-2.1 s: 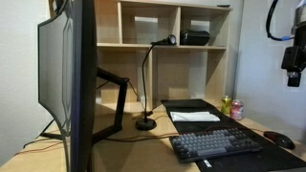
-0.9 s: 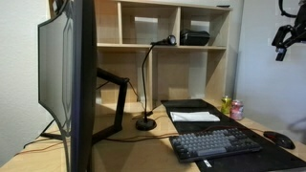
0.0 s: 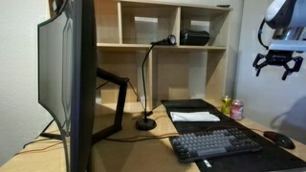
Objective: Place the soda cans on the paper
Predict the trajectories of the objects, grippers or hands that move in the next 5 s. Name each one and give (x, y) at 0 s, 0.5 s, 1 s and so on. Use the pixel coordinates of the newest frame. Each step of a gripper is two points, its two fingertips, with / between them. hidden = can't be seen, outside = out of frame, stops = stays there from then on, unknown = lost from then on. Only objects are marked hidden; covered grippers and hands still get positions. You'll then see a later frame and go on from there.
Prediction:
gripper: (282, 79)/(258, 76) (270, 86)/(250, 84) (268, 88)/(249, 86) (251, 96)/(235, 94) (262, 96)/(245, 96) (251, 98)/(236, 96) (250, 103)/(235, 100) (249, 105)/(234, 102) (247, 105)/(232, 102) (245, 104)/(232, 101) (243, 104)/(233, 102)

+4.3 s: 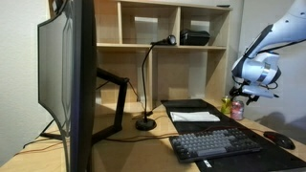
pink soda can: (237, 110) (234, 107) (231, 104) (222, 95) (212, 83) (209, 82) (207, 81) (199, 81) (185, 84) (193, 95) (198, 99)
gripper: (246, 104)/(232, 101) (243, 104)/(233, 102) (242, 104)/(232, 101) (228, 89)/(220, 87) (216, 74)/(208, 72) (214, 76)/(206, 73) (213, 75)/(206, 72) (207, 74)/(201, 71) (183, 74)/(177, 73) (199, 88)/(191, 89) (199, 91)/(191, 90)

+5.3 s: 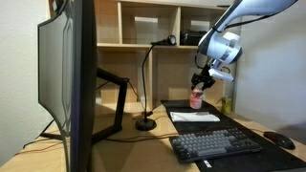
pink soda can: (196, 99) (196, 99) (195, 98) (195, 102) (190, 104) (188, 106) (187, 107) (188, 108) (190, 110) stops
gripper: (201, 91)/(193, 89) (201, 93)/(193, 91) (200, 91)/(193, 90) (198, 95)/(192, 93) (196, 96)/(189, 93) (191, 100)/(184, 98) (191, 100)/(184, 97) (188, 95)/(182, 94) (193, 104)/(186, 103) (196, 104)/(188, 104) (192, 105)/(184, 103)

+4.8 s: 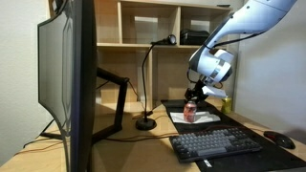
gripper: (194, 105)/(186, 104) (191, 105)/(183, 103) (190, 103)/(182, 102) (193, 105)/(182, 104) (198, 101)/(187, 100) (221, 87)/(209, 86) (231, 79)/(220, 75) (242, 92)/(228, 90) (245, 95)/(231, 92) (238, 98)/(225, 93) (235, 99)/(222, 94)

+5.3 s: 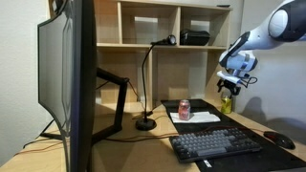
yellow soda can: (226, 105) (226, 105) (226, 105) (226, 104) (225, 100) (224, 89) (225, 91) (208, 89) (211, 94) (213, 101) (211, 106)
gripper: (230, 99)/(219, 93) (232, 100)/(222, 94) (231, 102)/(222, 97) (229, 104)/(222, 100) (228, 98)/(221, 94) (228, 89)/(220, 84) (230, 92)/(222, 87) (211, 87)/(204, 82) (215, 92)/(208, 88) (218, 102)/(211, 98) (215, 103)/(207, 101)

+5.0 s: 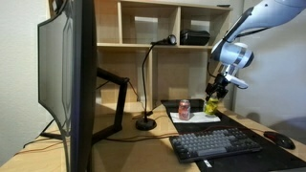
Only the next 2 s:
yellow soda can: (211, 106) (211, 108) (205, 104) (202, 104) (204, 110)
gripper: (215, 103)/(207, 101) (216, 105)/(208, 103) (210, 101)/(203, 100) (206, 103)/(198, 102) (206, 108)/(198, 106)

